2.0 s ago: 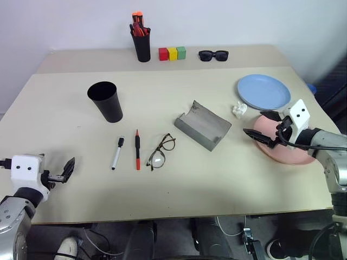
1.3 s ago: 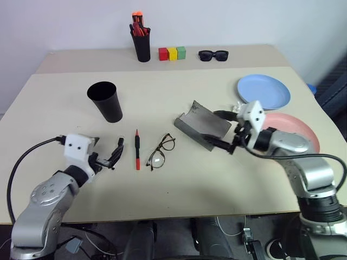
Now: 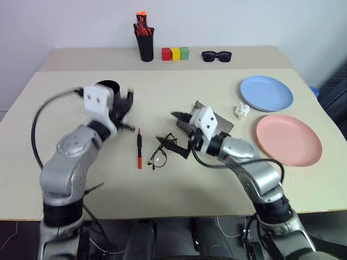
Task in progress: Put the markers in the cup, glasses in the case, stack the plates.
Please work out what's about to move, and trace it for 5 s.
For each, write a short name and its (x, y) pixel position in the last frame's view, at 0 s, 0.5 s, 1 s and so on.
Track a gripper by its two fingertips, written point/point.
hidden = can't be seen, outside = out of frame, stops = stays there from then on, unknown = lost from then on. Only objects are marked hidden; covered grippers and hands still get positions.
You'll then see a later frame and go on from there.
red and black marker: (138, 150) (138, 150) (138, 150) (135, 143) (119, 105) (103, 68) (92, 51) hidden (105, 95) stops
left gripper: (127, 97)/(133, 100) (109, 73)/(116, 73) (103, 77)/(121, 79) (121, 100)/(142, 107) (109, 78)/(125, 83) (98, 56)/(107, 59) (90, 50)/(98, 51) (90, 62)/(108, 61) (135, 117)/(154, 123) (138, 132)/(154, 142) (122, 135)/(139, 148)
right gripper: (156, 136)/(170, 113) (142, 112)/(161, 92) (147, 112)/(166, 92) (170, 126)/(185, 104) (164, 119)/(181, 98) (158, 111)/(176, 92) (153, 108)/(172, 91) (153, 112)/(172, 94) (181, 138)/(193, 114) (184, 151)/(194, 125) (171, 151)/(176, 130)

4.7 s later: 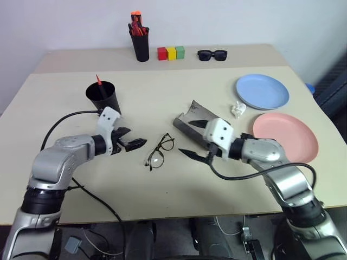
clear-lens eyeglasses: (161, 152) (161, 152) (160, 151) (159, 148) (159, 147) (164, 144) (193, 130) (221, 115) (229, 125) (226, 122) (209, 127)
gray glasses case: (203, 126) (203, 126) (203, 126) (203, 126) (203, 126) (203, 126) (203, 126) (203, 126) (199, 124) (189, 133) (181, 151)
left gripper: (131, 130)/(147, 140) (116, 139)/(133, 152) (108, 144)/(126, 159) (111, 141)/(128, 156) (111, 143)/(128, 157) (117, 142)/(133, 157) (147, 127)/(157, 146) (176, 113)/(181, 135) (188, 125)/(186, 140) (176, 144)/(175, 147) (161, 145)/(163, 153)
right gripper: (178, 149)/(188, 123) (167, 152)/(168, 135) (161, 152)/(156, 141) (161, 149)/(157, 137) (159, 146)/(155, 136) (162, 140)/(161, 138) (194, 126)/(194, 123) (226, 112)/(226, 108) (232, 123)/(233, 119) (229, 119)/(230, 116) (212, 123)/(213, 119)

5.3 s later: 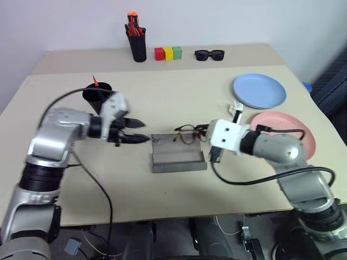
clear-lens eyeglasses: (194, 134) (179, 148) (180, 154) (179, 153) (179, 155) (181, 159) hidden hidden hidden hidden hidden
gray glasses case: (178, 153) (182, 153) (182, 154) (182, 154) (182, 155) (182, 160) stops
blue plate: (264, 92) (264, 92) (264, 92) (264, 92) (264, 92) (264, 92) (264, 92) (264, 92) (270, 82) (284, 111) (290, 137)
left gripper: (146, 125)/(150, 139) (132, 147)/(138, 161) (134, 142)/(141, 156) (149, 123)/(153, 129) (170, 134)/(171, 136) (173, 145)/(173, 147) (173, 151)/(173, 154) (162, 131)/(162, 133) (157, 129)/(158, 132) (165, 135)/(165, 137) (169, 138)/(170, 139)
right gripper: (196, 129)/(197, 126) (182, 145)/(182, 142) (184, 152)/(185, 146) (184, 155)/(190, 132) (198, 157)/(207, 135) (210, 152)/(220, 132) (224, 128)/(237, 111) (250, 106)/(257, 97) (252, 106)/(255, 101) (269, 131)/(272, 128) (251, 123)/(261, 111)

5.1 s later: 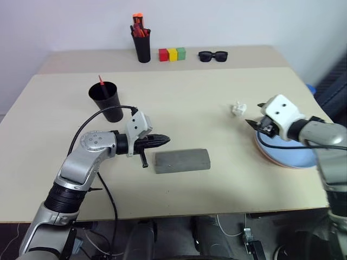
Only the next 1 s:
crumpled white tissue: (240, 110) (250, 112) (292, 121)
left gripper: (170, 138)/(170, 140) (164, 140)/(164, 142) (156, 135)/(157, 136)
right gripper: (245, 120)/(257, 105) (247, 115)/(252, 110) (288, 126)/(294, 121)

